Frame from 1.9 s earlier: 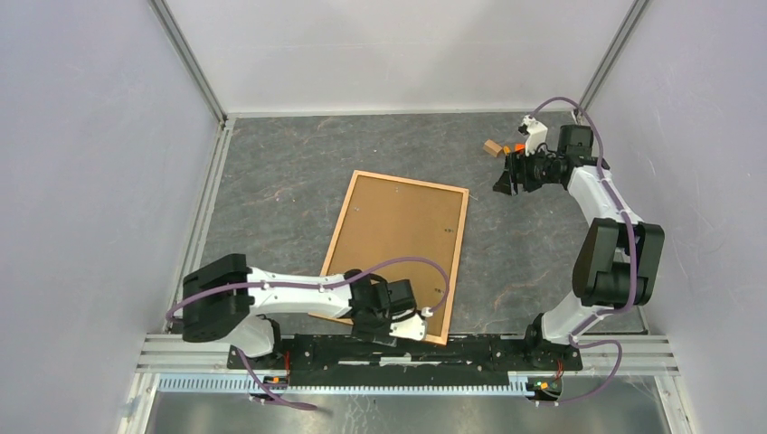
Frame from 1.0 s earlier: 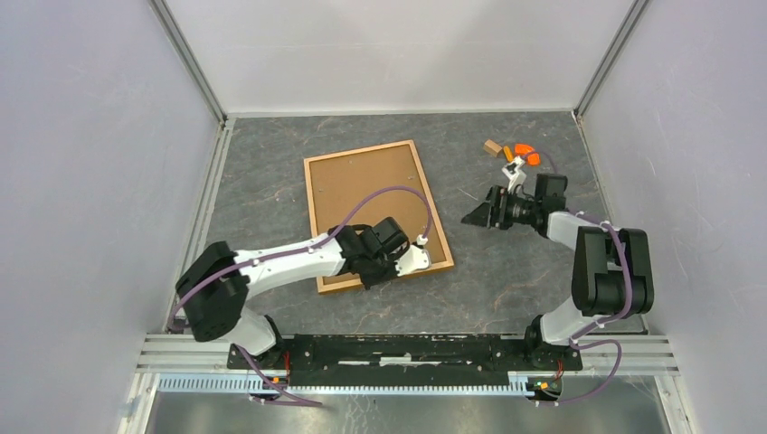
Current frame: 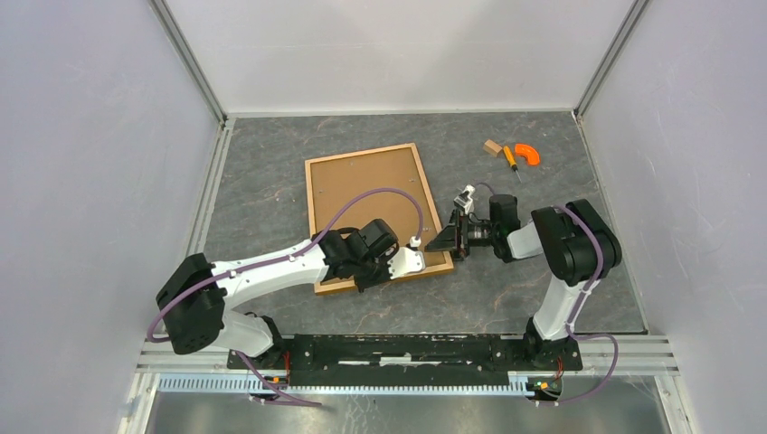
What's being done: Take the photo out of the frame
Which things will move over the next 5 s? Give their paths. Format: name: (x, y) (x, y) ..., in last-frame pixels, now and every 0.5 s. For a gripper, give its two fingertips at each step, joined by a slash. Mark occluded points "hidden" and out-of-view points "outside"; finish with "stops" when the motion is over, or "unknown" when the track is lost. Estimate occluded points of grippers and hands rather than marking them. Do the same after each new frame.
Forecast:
wooden picture frame: (372, 216) (372, 216) (372, 213) (381, 205) (385, 163) (386, 124) (344, 161) (363, 203) (372, 216) (370, 220) (370, 222)
photo of a potted plant: hidden hidden hidden hidden hidden hidden (330, 174) (363, 202) (372, 216) (370, 220) (370, 222)
brown backing board: (372, 216) (372, 216) (372, 213) (381, 205) (385, 163) (385, 125) hidden hidden hidden hidden hidden
robot's left gripper: (377, 279)/(377, 282) (377, 280)/(377, 282) (374, 274)/(375, 286) (353, 221)/(368, 253) (306, 203)/(333, 220) (262, 180)/(292, 180) (217, 174)/(243, 160) (215, 173)/(239, 158) (225, 191)/(251, 179) (243, 197)/(272, 192) (266, 207)/(295, 215)
robot's right gripper: (425, 249)/(429, 256) (419, 255)/(422, 260) (418, 258)/(419, 261) (428, 245)/(431, 247) (440, 211)/(443, 210) (451, 166)/(456, 160) (429, 180)/(432, 172) (437, 226)/(437, 218) (442, 252)/(441, 242) (437, 274)/(433, 243) (432, 297)/(420, 264)

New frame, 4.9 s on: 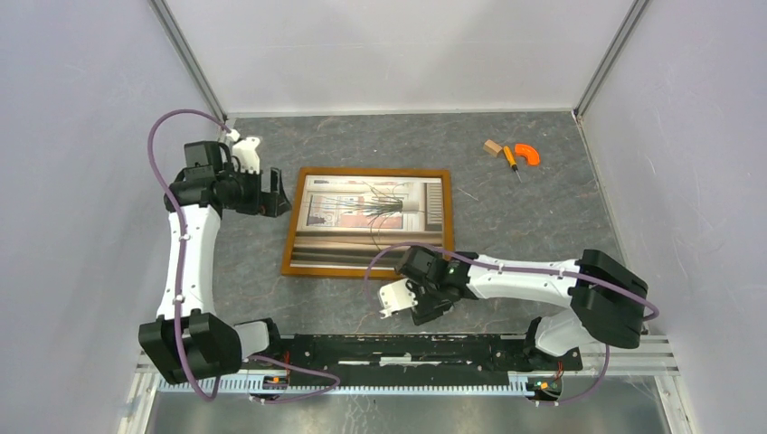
wooden picture frame: (369, 222) (373, 223) (374, 223) (374, 222) (383, 226) (377, 232) stops
photo of a potted plant: (369, 222) (373, 223) (374, 223) (374, 222) (383, 226) (377, 232) stops
robot's left gripper: (261, 202)/(291, 207) (285, 254)/(305, 278) (292, 257)/(306, 287) (294, 250)/(306, 280) (293, 231)/(305, 260) (284, 213)/(299, 241) (264, 219)/(294, 230) (291, 244)/(316, 234) (312, 217)/(334, 209) (308, 218)/(335, 213) (301, 233)/(328, 237)
robot's right gripper: (436, 301)/(424, 268) (402, 187)/(411, 158) (397, 180)/(410, 159) (399, 181)/(412, 165) (419, 200)/(428, 184) (435, 237)/(445, 222) (435, 233)/(448, 222) (434, 235)/(445, 225) (436, 263)/(441, 253) (439, 273)/(446, 265) (444, 253)/(458, 240)

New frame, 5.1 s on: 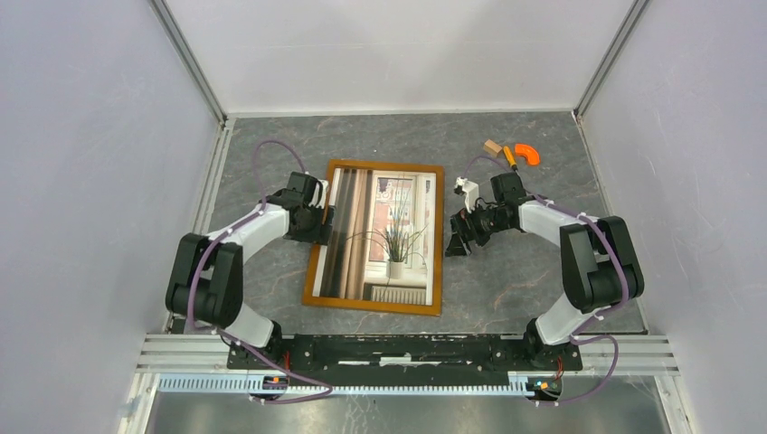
wooden picture frame: (378, 236) (375, 241) (373, 233) (374, 227) (374, 217) (374, 215) (375, 211) (376, 207) stops
robot's left gripper: (303, 239)/(328, 243) (315, 238)/(320, 238) (313, 228)/(318, 229) (314, 225)/(319, 226) (306, 212)/(324, 214) (341, 225)/(356, 255) (357, 275)/(356, 310) (360, 269)/(360, 302) (360, 260)/(363, 292) (365, 260)/(368, 293) (373, 259)/(375, 292)

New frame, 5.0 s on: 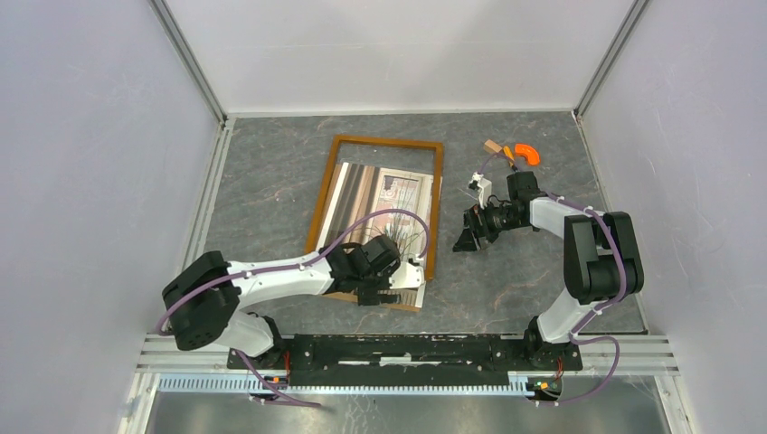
wooden picture frame: (376, 203) (376, 203) (376, 203) (376, 200) (376, 194) (376, 194) (376, 190) (375, 185) (375, 177) (377, 172) (378, 171)
photo of a potted plant: (376, 233) (376, 233) (376, 233) (376, 231) (378, 228) (378, 228) (378, 228) (378, 228) (379, 222) (381, 213) (382, 211)
brown backing board: (375, 237) (375, 237) (375, 237) (375, 235) (376, 233) (376, 233) (376, 233) (376, 233) (378, 226) (380, 216) (380, 215)
robot's left gripper: (374, 259)/(376, 293) (380, 261)/(382, 295) (387, 265)/(389, 299) (387, 264)/(390, 296) (383, 252)/(388, 277) (388, 257)/(392, 290) (388, 251)/(393, 277) (380, 246)/(385, 278) (369, 276)/(369, 300) (392, 272)/(392, 280) (394, 273)/(394, 281)
robot's right gripper: (453, 248)/(466, 236) (453, 248)/(466, 236) (453, 248)/(466, 237) (453, 248)/(466, 237) (453, 248)/(466, 237) (453, 248)/(466, 237) (453, 248)/(465, 237) (453, 248)/(465, 237) (451, 254)/(460, 244) (452, 257)/(457, 253) (443, 262)/(446, 263)

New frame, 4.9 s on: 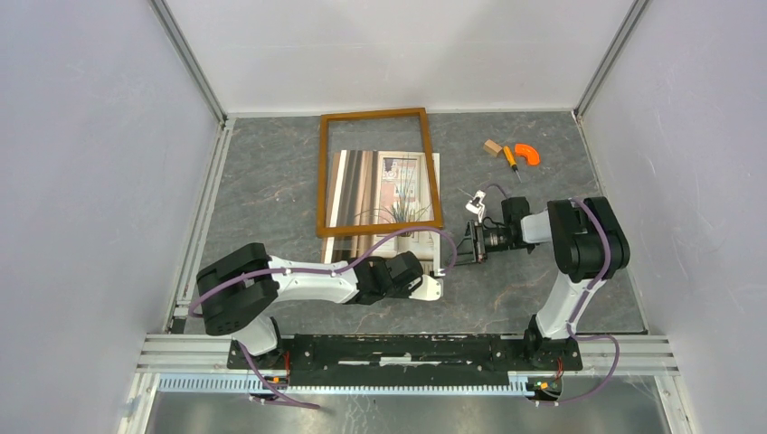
robot's left gripper: (393, 273)/(393, 281) (395, 275)/(395, 281) (395, 275)/(395, 281) (395, 275)/(395, 281) (395, 273)/(395, 282) (380, 258)/(384, 288) (375, 257)/(380, 286) (373, 260)/(372, 294) (384, 266)/(382, 292) (385, 268)/(385, 275) (388, 265)/(388, 266)
robot's right gripper: (445, 262)/(448, 263) (438, 257)/(441, 259) (438, 257)/(439, 257) (434, 259)/(436, 261) (429, 258)/(429, 258) (430, 252)/(430, 252) (432, 258)/(432, 258) (435, 269)/(435, 269) (435, 271)/(435, 271) stops

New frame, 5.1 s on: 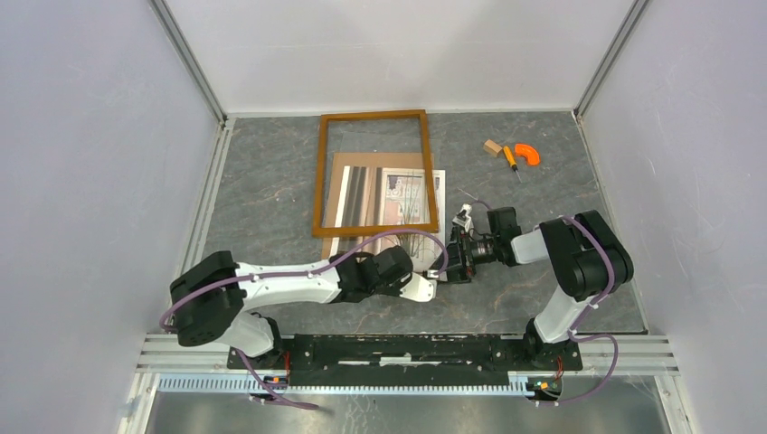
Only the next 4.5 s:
photo of a potted plant: (387, 225) (387, 246) (366, 260) (367, 203) (360, 133) (355, 108) (363, 154) (374, 164) (374, 173) (374, 175)
robot's left gripper: (388, 271)/(388, 271) (378, 287)/(378, 287) (353, 262)/(353, 262) (324, 193)/(324, 193) (329, 75)/(329, 75) (360, 127)/(360, 127) (371, 190)/(371, 190) (379, 203)/(379, 203) (370, 199)/(368, 232) (340, 173)/(355, 206)
robot's right gripper: (430, 270)/(436, 280) (438, 259)/(447, 252) (454, 256)/(467, 238) (459, 253)/(475, 232) (458, 253)/(475, 233) (459, 254)/(475, 233) (459, 253)/(475, 233) (459, 255)/(476, 235) (459, 254)/(476, 234) (462, 228)/(480, 205)

